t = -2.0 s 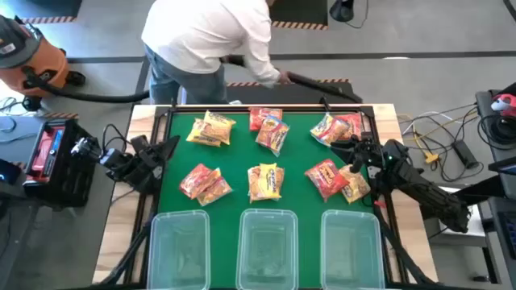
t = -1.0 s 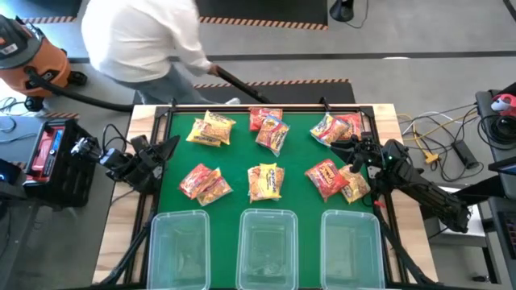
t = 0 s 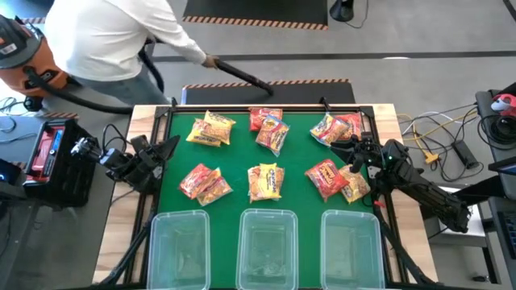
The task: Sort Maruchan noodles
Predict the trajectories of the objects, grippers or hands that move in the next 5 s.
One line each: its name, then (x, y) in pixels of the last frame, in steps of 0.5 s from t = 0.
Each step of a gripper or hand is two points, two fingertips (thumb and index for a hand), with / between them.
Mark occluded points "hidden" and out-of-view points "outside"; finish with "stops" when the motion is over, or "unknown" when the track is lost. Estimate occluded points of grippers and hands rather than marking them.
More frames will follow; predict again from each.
hand on the right: (218, 60)/(218, 68) (163, 56)/(160, 63) (210, 53)/(211, 61) (154, 65)/(152, 72) (178, 77)/(176, 83) (177, 70)/(175, 76) (182, 25)/(181, 31) outside (183, 31)/(187, 41) outside outside
robot's left gripper: (180, 136)/(178, 137) (180, 136)/(178, 137) (180, 136)/(178, 137) (180, 136)/(178, 137) (180, 136)/(178, 137) (179, 135)/(177, 136) (179, 134)/(177, 136) (184, 139)/(185, 141) (184, 140)/(188, 143) (190, 145)/(194, 149) (196, 144)/(201, 148)

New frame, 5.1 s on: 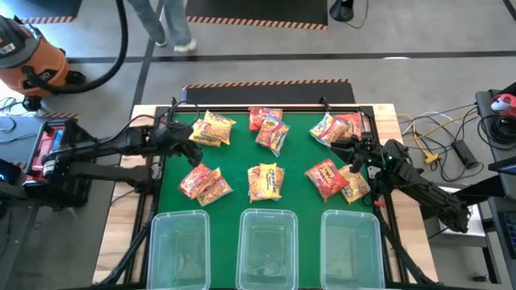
orange shop vacuum: (31, 61) (31, 61) (35, 58) (41, 54) (49, 49) (51, 47) (56, 42) (59, 35) (59, 29) (57, 26) (55, 24)
robot's left gripper: (197, 143)/(202, 148) (196, 152)/(206, 162) (199, 162)/(209, 173) (201, 170)/(212, 183) (203, 174)/(213, 187) (203, 172)/(213, 184) (200, 173)/(211, 184) (196, 171)/(206, 182) (189, 167)/(200, 177) (191, 161)/(203, 168) (177, 167)/(189, 175)

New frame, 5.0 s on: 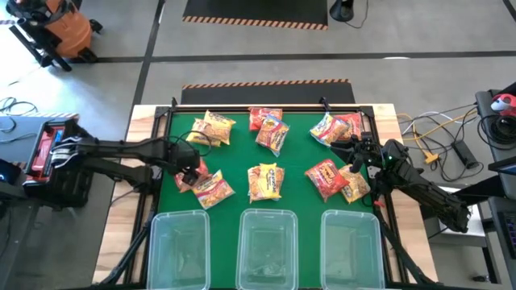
red ramen packet: (192, 175) (197, 175) (214, 166) (214, 166) (214, 166) (214, 166) (217, 165) (219, 164) (221, 163) (221, 162) (223, 159)
robot's left gripper: (177, 167)/(189, 175) (184, 170)/(196, 178) (203, 162)/(215, 170) (197, 166)/(209, 169) (194, 160)/(206, 161) (195, 170)/(207, 167) (204, 172)/(214, 168) (208, 170)/(216, 166) (210, 170)/(216, 167) (212, 168)/(217, 167) (215, 166)/(220, 165)

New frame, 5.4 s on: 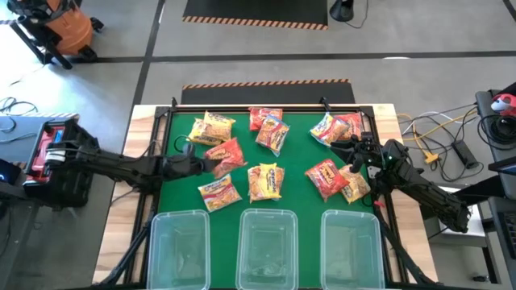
red ramen packet: (225, 157) (227, 169) (220, 176) (204, 186) (191, 197) (179, 207) (176, 210) (175, 206) (177, 209) (185, 211) (185, 216)
clear plastic bin: (180, 251) (180, 251) (180, 251) (180, 251) (180, 251) (180, 251) (180, 251) (181, 245) (181, 243) (182, 239) (182, 239)
orange shop vacuum: (56, 23) (56, 18) (56, 16) (56, 16) (56, 15) (56, 14) (56, 12) stops
robot's left gripper: (218, 161)/(221, 161) (221, 171)/(221, 172) (217, 174)/(217, 177) (189, 182)/(187, 187) (176, 195)/(174, 200) (168, 203)/(167, 207) (169, 202)/(167, 208) (167, 198)/(165, 205) (169, 201)/(168, 209) (179, 205)/(179, 213) (181, 212)/(182, 219)

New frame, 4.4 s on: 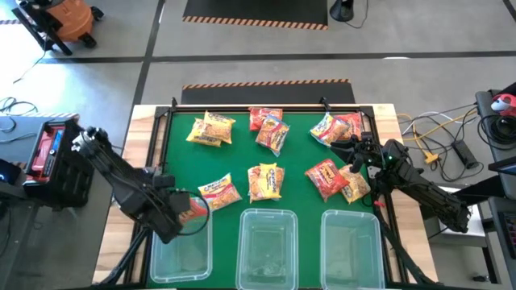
robot's left gripper: (178, 204)/(179, 212) (181, 211)/(182, 218) (181, 216)/(182, 223) (181, 214)/(183, 226) (181, 210)/(185, 222) (200, 201)/(204, 215) (201, 163)/(206, 175) (211, 158)/(216, 168) (210, 149)/(216, 158) (217, 133)/(225, 138) (227, 125)/(235, 128)
robot's right gripper: (327, 149)/(328, 146) (327, 149)/(328, 146) (327, 149)/(328, 146) (327, 149)/(328, 146) (327, 149)/(328, 146) (327, 149)/(328, 146) (327, 149)/(328, 146) (327, 149)/(328, 146) (332, 136)/(334, 134) (334, 132)/(336, 132) (338, 127)/(341, 128)

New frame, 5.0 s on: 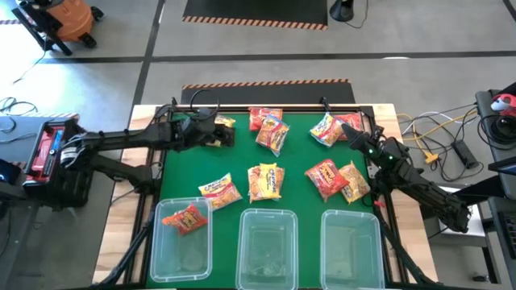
robot's left gripper: (227, 125)/(235, 128) (250, 126)/(257, 127) (262, 125)/(270, 127) (260, 132)/(267, 134) (251, 136)/(259, 137) (249, 137)/(257, 139) (252, 141)/(259, 143) (256, 145)/(263, 147) (255, 140)/(262, 141) stops
robot's right gripper: (338, 127)/(341, 128) (339, 126)/(341, 126) (336, 123)/(340, 123) (324, 130)/(329, 130) (312, 132)/(318, 132) (299, 130)/(305, 130) (293, 135)/(299, 135) (283, 138)/(289, 138) (280, 138)/(286, 137) stops

